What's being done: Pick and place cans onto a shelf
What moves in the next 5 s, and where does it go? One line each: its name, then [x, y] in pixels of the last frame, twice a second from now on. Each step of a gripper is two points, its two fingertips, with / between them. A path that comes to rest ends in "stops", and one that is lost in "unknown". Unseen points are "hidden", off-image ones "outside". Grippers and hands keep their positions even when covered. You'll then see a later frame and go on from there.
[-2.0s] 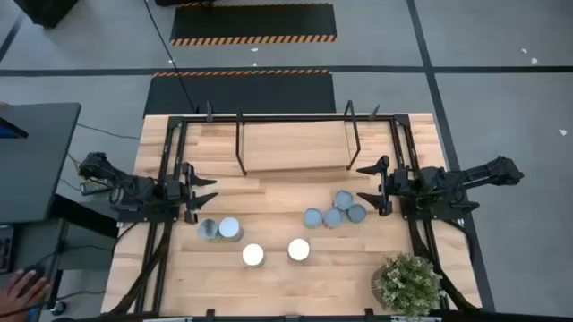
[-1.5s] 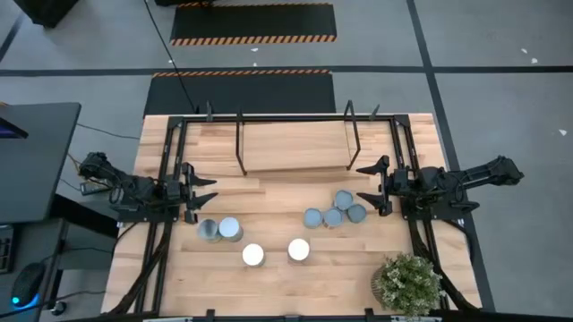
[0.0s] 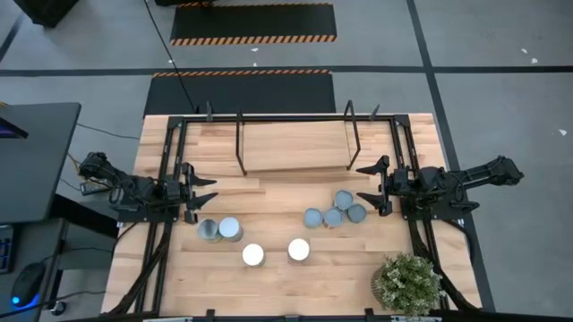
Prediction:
robot's left gripper: [216, 182]/[217, 193] [217, 183]/[216, 193] [215, 180]/[214, 189] [215, 191]/[212, 202] [226, 192]/[225, 205] [232, 202]/[232, 218] [217, 205]/[220, 222] [192, 220]/[196, 238] [190, 224]/[195, 244] [193, 224]/[198, 244] [203, 224]/[208, 243]
robot's right gripper: [356, 193]/[355, 171] [356, 193]/[356, 171] [356, 193]/[355, 171] [356, 193]/[355, 171] [359, 190]/[357, 169] [362, 188]/[359, 167] [352, 177]/[356, 154] [345, 178]/[350, 153] [346, 185]/[348, 159] stops

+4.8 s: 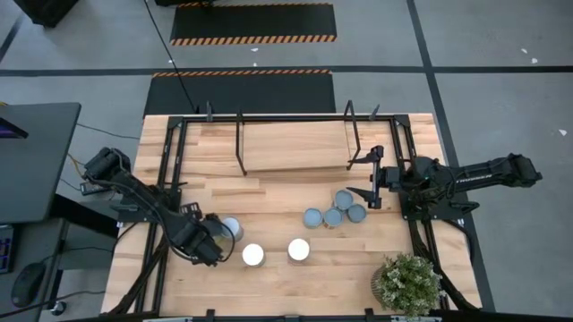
can with yellowish label: [215, 234] [218, 233] [220, 233] [220, 233] [220, 233] [220, 233] [220, 233] hidden hidden [227, 192] [264, 162]
robot's left gripper: [199, 223]/[204, 242] [208, 226]/[213, 245] [213, 230]/[220, 248] [212, 233]/[218, 248] [201, 238]/[209, 252] [206, 232]/[219, 252] [215, 227]/[227, 247] [216, 229]/[226, 245] [196, 216]/[208, 231] [220, 186]/[232, 200] [265, 161]/[276, 175]

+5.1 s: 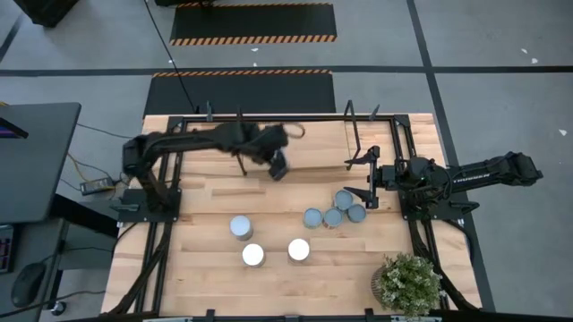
can with yellowish label: [271, 156] [276, 139] [274, 137] [271, 134] [269, 131] [266, 128] [264, 129] stops
robot's left gripper: [270, 153]/[282, 166] [269, 129]/[281, 139] [267, 127]/[280, 139] [266, 115]/[279, 132] [260, 112]/[274, 128] [272, 112]/[285, 128] [277, 111]/[290, 126] [274, 117]/[287, 132] [270, 118]/[283, 133] [284, 127]/[293, 146] [290, 190]/[292, 214]

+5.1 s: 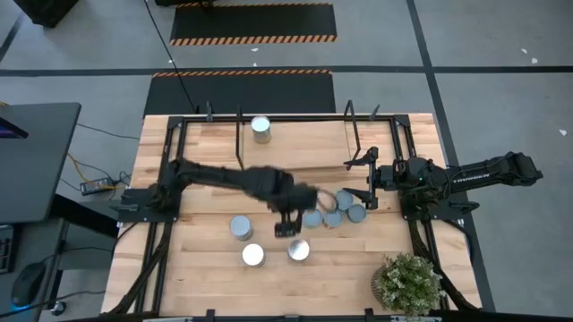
can with grey label: [241, 228] [241, 228] [241, 228] [241, 228] [241, 228] [241, 225] [243, 225] [248, 217] [254, 181] [259, 151] [258, 148]
robot's left gripper: [289, 198]/[291, 223] [267, 212]/[270, 238] [230, 211]/[240, 235] [211, 223]/[222, 244] [224, 221]/[233, 240] [236, 219]/[244, 239] [242, 216]/[251, 235] [250, 212]/[256, 228] [269, 172]/[275, 190] [269, 150]/[275, 165] [269, 149]/[276, 164]

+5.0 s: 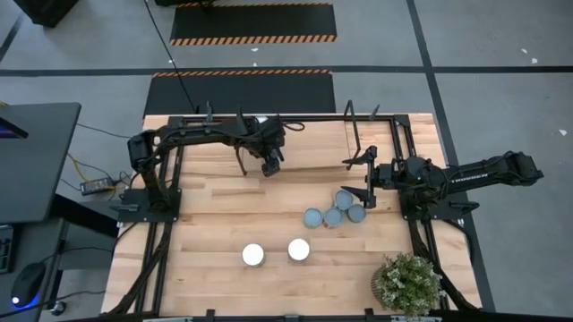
robot's left gripper: [269, 149]/[276, 164] [269, 148]/[275, 165] [266, 145]/[274, 162] [265, 146]/[273, 163] [262, 148]/[270, 164] [265, 145]/[272, 162] [272, 136]/[279, 154] [271, 136]/[278, 154] [261, 140]/[269, 158] [263, 141]/[270, 159] [265, 134]/[274, 154]
robot's right gripper: [341, 186]/[342, 162] [341, 186]/[342, 162] [341, 186]/[342, 162] [341, 186]/[342, 162] [341, 186]/[342, 162] [341, 186]/[342, 162] [341, 186]/[342, 162] [340, 187]/[341, 163] [330, 189]/[331, 165] [325, 189]/[326, 166] [325, 189]/[326, 166]

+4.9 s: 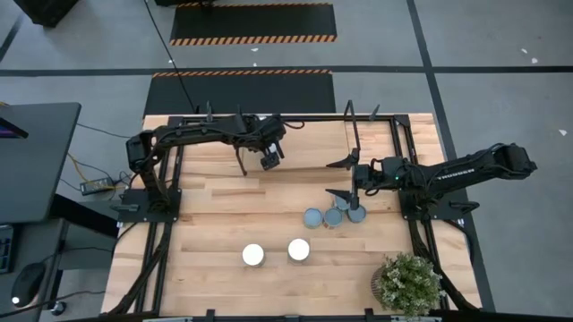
robot's left gripper: [264, 136]/[273, 155] [267, 134]/[274, 154] [283, 127]/[294, 147] [274, 127]/[285, 146] [259, 134]/[270, 154] [259, 145]/[269, 165] [254, 172]/[266, 193] [257, 191]/[266, 214] [252, 192]/[258, 217] [240, 189]/[246, 214] [235, 189]/[239, 212]
robot's right gripper: [325, 189]/[326, 166] [325, 189]/[326, 166] [325, 189]/[326, 166] [325, 189]/[326, 166] [325, 189]/[326, 166] [325, 190]/[326, 166] [322, 207]/[319, 183] [307, 229]/[301, 205] [296, 252]/[288, 226] [294, 262]/[287, 236] [295, 268]/[287, 242]

